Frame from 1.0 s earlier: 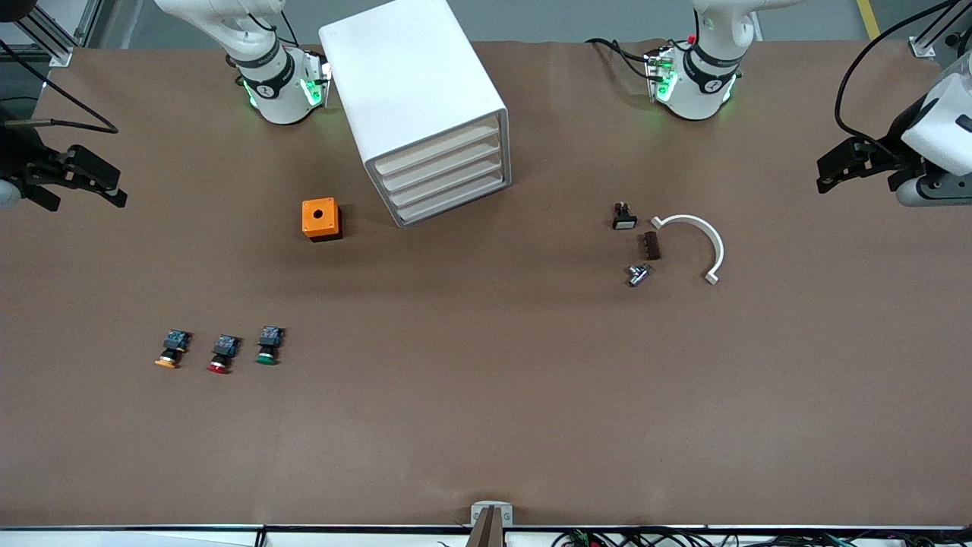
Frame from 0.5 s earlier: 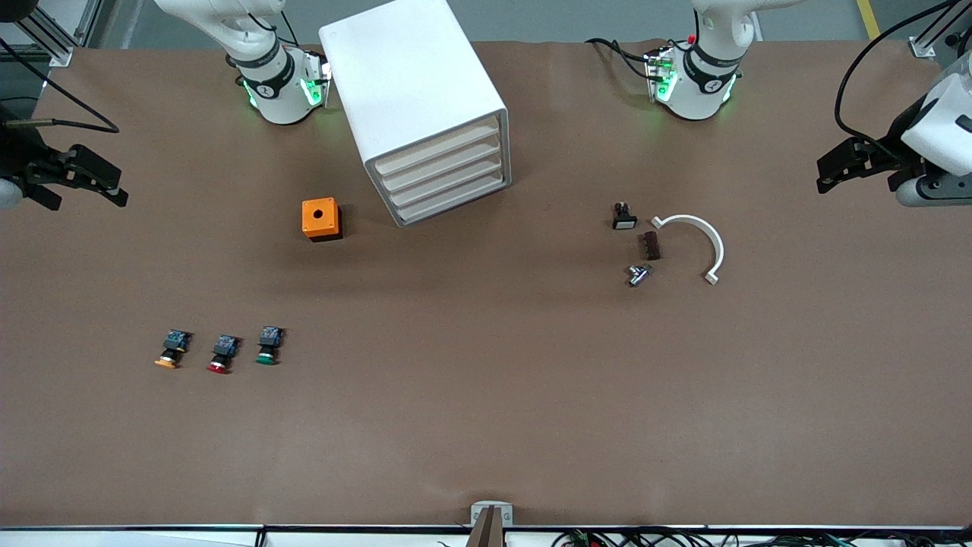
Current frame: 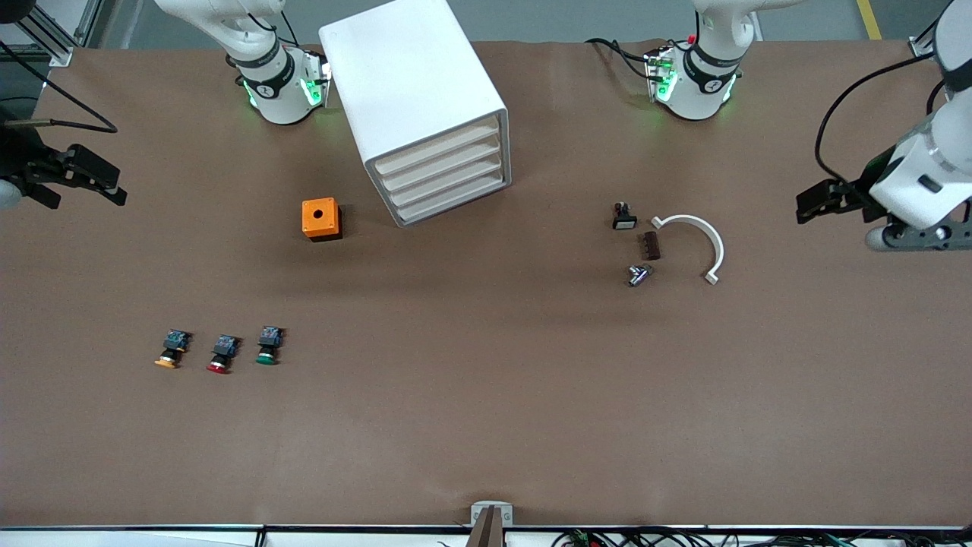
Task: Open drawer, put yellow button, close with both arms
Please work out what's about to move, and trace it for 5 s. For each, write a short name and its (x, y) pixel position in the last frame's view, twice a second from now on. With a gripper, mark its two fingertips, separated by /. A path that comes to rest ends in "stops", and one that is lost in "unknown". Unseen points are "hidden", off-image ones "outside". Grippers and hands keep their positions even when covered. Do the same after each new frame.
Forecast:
yellow push button: (173, 349) (173, 349) (173, 349) (173, 349) (173, 349) (173, 349) (177, 345) (201, 320) (224, 295) (267, 270) (348, 247)
white drawer: (418, 112) (418, 112) (418, 112) (418, 112) (418, 112) (418, 112) (420, 117) (433, 145) (447, 172) (456, 190) (456, 190)
robot's left gripper: (800, 217)/(861, 214) (699, 258)/(748, 241) (587, 254)/(616, 219) (532, 212)/(543, 171) (497, 179)/(496, 151) (474, 156)/(469, 136) (461, 138)/(459, 132) (477, 180)/(476, 175) (501, 229)/(500, 224) (513, 252)/(508, 228) (576, 298)/(570, 258)
robot's right gripper: (61, 203)/(122, 201) (64, 199)/(125, 196) (63, 202)/(124, 200) (72, 274)/(127, 277) (109, 308)/(151, 315) (142, 330)/(180, 337) (161, 335)/(188, 340) (167, 341)/(183, 345) (190, 304)/(206, 313) (292, 239)/(305, 253) (406, 190)/(418, 206)

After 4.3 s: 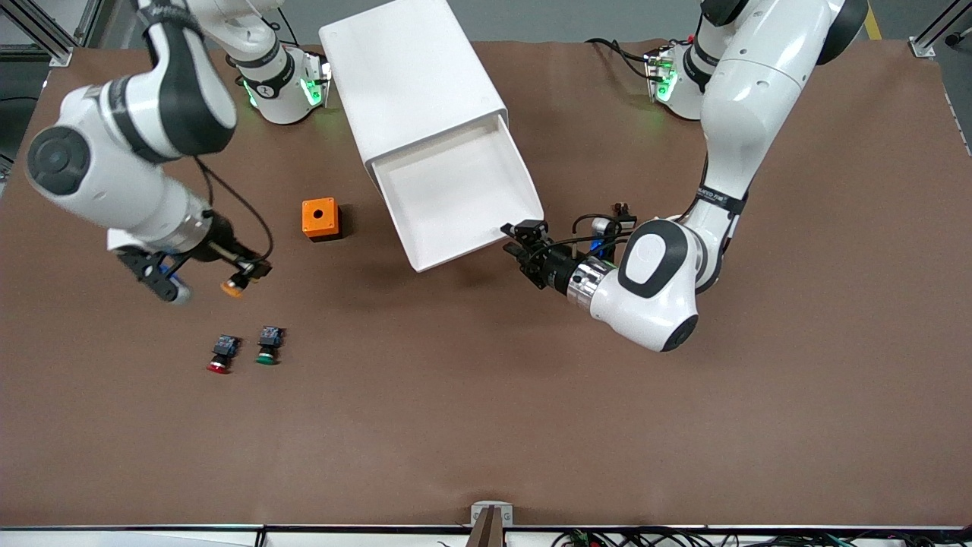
yellow push button: (240, 278) (320, 255) (401, 232) (471, 216) (471, 216) (471, 216) (461, 194) hidden hidden (433, 140) (433, 140)
white drawer: (456, 190) (456, 190) (456, 190) (456, 190) (456, 190) (456, 190) (446, 167) (424, 124) (418, 112) stops
robot's left gripper: (506, 242)/(503, 226) (554, 287)/(548, 248) (610, 309)/(604, 264) (626, 313)/(636, 267) (592, 304)/(623, 268) (513, 290)/(551, 266) (472, 246)/(510, 225) (442, 200)/(477, 177) (437, 186)/(470, 162) (533, 265)/(568, 234) (684, 303)/(725, 271)
robot's right gripper: (251, 258)/(266, 271) (385, 203)/(397, 218) (438, 184)/(448, 200) (475, 202)/(485, 217) (458, 195)/(487, 227) (303, 236)/(353, 256) (126, 261)/(187, 261) (69, 247)/(130, 246) (67, 247)/(128, 247) (59, 243)/(122, 243) (78, 240)/(135, 239)

